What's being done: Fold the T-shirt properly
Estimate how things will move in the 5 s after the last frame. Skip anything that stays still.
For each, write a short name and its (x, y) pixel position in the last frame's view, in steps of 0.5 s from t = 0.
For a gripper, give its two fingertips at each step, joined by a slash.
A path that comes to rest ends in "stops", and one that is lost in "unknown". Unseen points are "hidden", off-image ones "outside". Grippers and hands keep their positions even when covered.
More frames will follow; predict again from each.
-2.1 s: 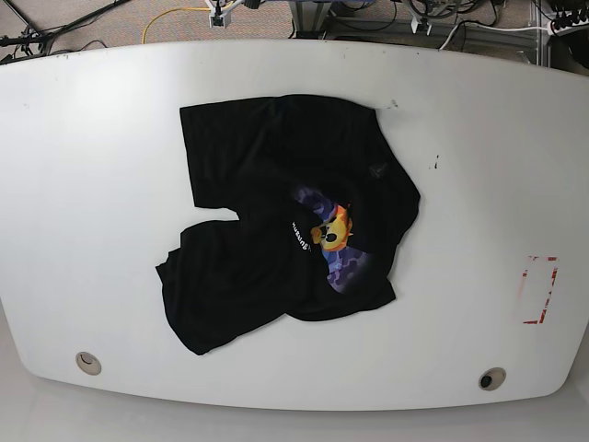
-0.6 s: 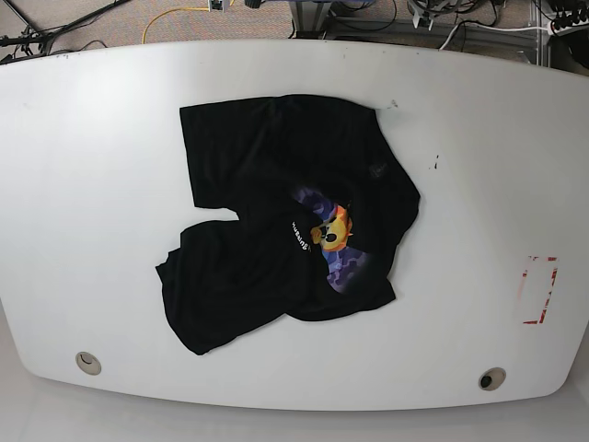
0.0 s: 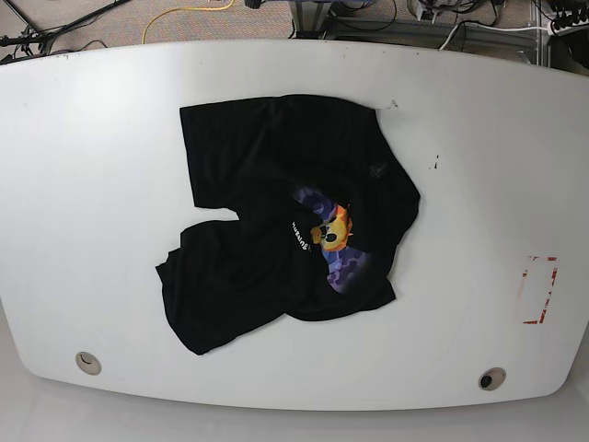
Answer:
robot's left gripper: outside outside outside outside outside outside outside (461, 3)/outside (462, 5)/outside (472, 22)/(445, 13) (493, 41)/(465, 33)
robot's right gripper: outside outside outside outside outside outside outside outside outside (190, 6)/(186, 6) (190, 29)/(186, 29)

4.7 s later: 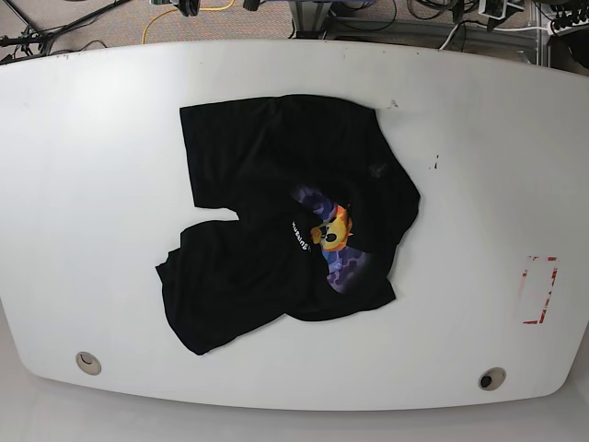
robot's left gripper: (488, 35)/(460, 27) (490, 47)/(463, 39) (487, 68)/(459, 60) (492, 90)/(463, 83) (497, 120)/(467, 114) (501, 125)/(467, 119) (501, 128)/(462, 119) (501, 135)/(462, 127) (500, 144)/(461, 136) (499, 153)/(459, 145) (494, 150)/(455, 141)
robot's right gripper: (190, 18)/(186, 18) (189, 37)/(185, 37) (185, 60)/(181, 60) (181, 92)/(177, 92) (185, 118)/(180, 118) (204, 140)/(195, 140) (215, 152)/(193, 153) (221, 166)/(191, 168) (235, 203)/(188, 210) (237, 227)/(205, 233) (251, 223)/(213, 234)

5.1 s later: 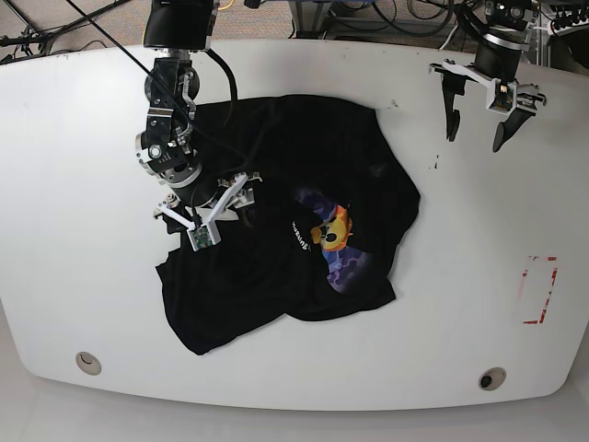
black T-shirt with colorful print: (286, 215) (286, 215) (286, 215) (286, 215) (286, 215) (286, 215) (286, 215) (286, 215) (287, 215) (293, 212) (302, 209)
robot's right gripper: (251, 229)/(213, 239) (256, 255)/(218, 265) (255, 282)/(218, 292) (265, 308)/(231, 316) (267, 319)/(233, 327) (285, 330)/(252, 341) (285, 306)/(254, 316) (252, 297)/(222, 301) (244, 287)/(214, 290) (256, 280)/(228, 283) (251, 278)/(239, 280)

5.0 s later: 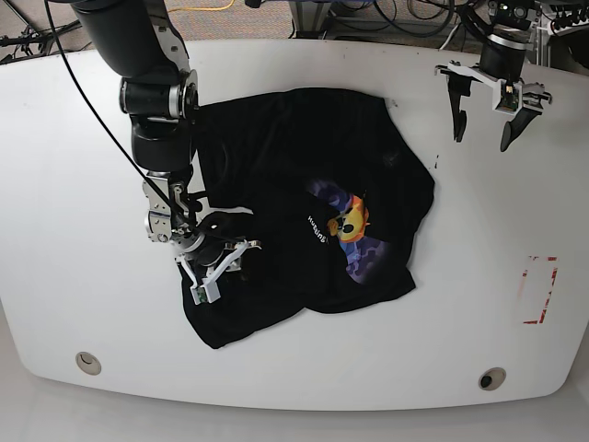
black T-shirt with colorful print: (302, 209) (292, 209) (282, 208) (277, 208) (272, 209) (267, 210) (260, 213) (257, 215) stops
robot's left gripper: (501, 151)/(462, 142) (503, 153)/(463, 144) (502, 162)/(462, 153) (502, 171)/(462, 163) (504, 181)/(463, 174) (465, 196)/(425, 184) (441, 215)/(403, 198) (416, 221)/(379, 203) (414, 229)/(379, 213) (399, 234)/(365, 218) (389, 229)/(356, 213)
robot's right gripper: (251, 278)/(239, 280) (229, 282)/(227, 282) (214, 296)/(212, 297) (206, 316)/(204, 316) (199, 319)/(197, 320) (192, 335)/(189, 336) (183, 339)/(180, 340) (183, 344)/(179, 345) (178, 341)/(175, 342) stops

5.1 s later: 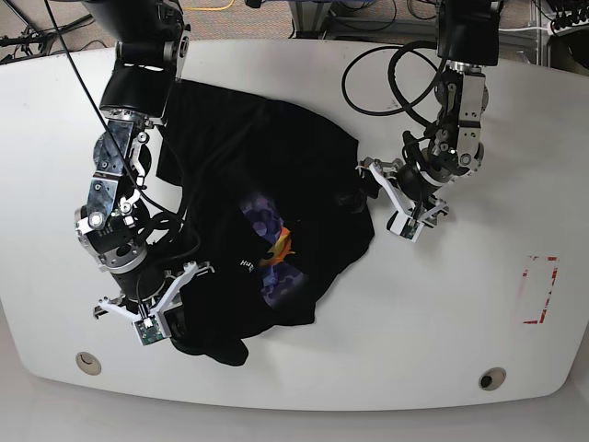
black T-shirt with colorful print: (255, 215) (255, 214) (254, 213) (256, 213) (262, 212) (275, 210) (302, 238) (306, 262) (318, 308) (331, 350) (342, 372)
robot's left gripper: (388, 232)/(356, 216) (375, 237)/(344, 223) (365, 234)/(350, 227) (359, 230)/(358, 229) (370, 231)/(369, 231) (393, 234)/(391, 234) (442, 266)/(441, 265) (463, 279)/(461, 278) (495, 319)/(493, 318) (541, 351)/(539, 351) (563, 374)/(562, 374)
robot's right gripper: (181, 340)/(178, 341) (181, 336)/(178, 337) (183, 335)/(180, 336) (183, 335)/(180, 336) (182, 334)/(179, 335) (181, 337)/(178, 338) (175, 337)/(172, 338) (161, 354)/(158, 355) (147, 387)/(144, 388) (135, 421)/(132, 421) outside

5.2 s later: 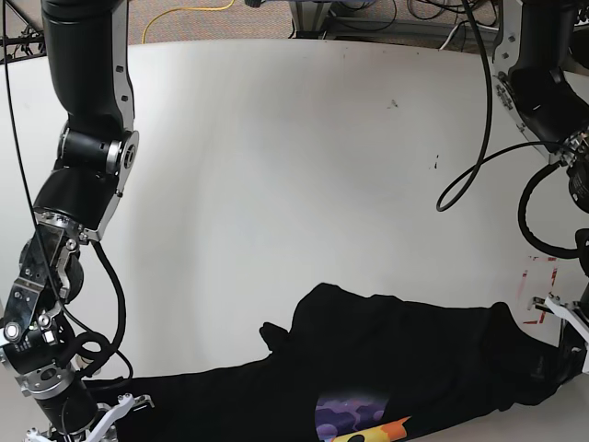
black T-shirt with colorful print: (345, 378) (345, 391) (333, 319) (336, 230) (329, 182) (315, 170) (308, 162) (300, 155) (293, 152) stops
robot's left gripper: (565, 385)/(563, 384) (575, 431)/(573, 431) (548, 326)/(546, 326) (532, 254)/(530, 254) (529, 190)/(528, 189) (527, 163)/(526, 163) (527, 156)/(524, 155) (528, 155)/(521, 153) (525, 154)/(520, 152) (533, 178)/(527, 176) (543, 210)/(515, 202)
robot's right gripper: outside outside (131, 342)/(128, 343) (144, 262)/(141, 263) (161, 203)/(159, 204) (162, 185)/(160, 186) (170, 168)/(168, 169) (162, 181)/(160, 182) (184, 149)/(145, 162) (184, 158)/(145, 171) (186, 173)/(146, 186)

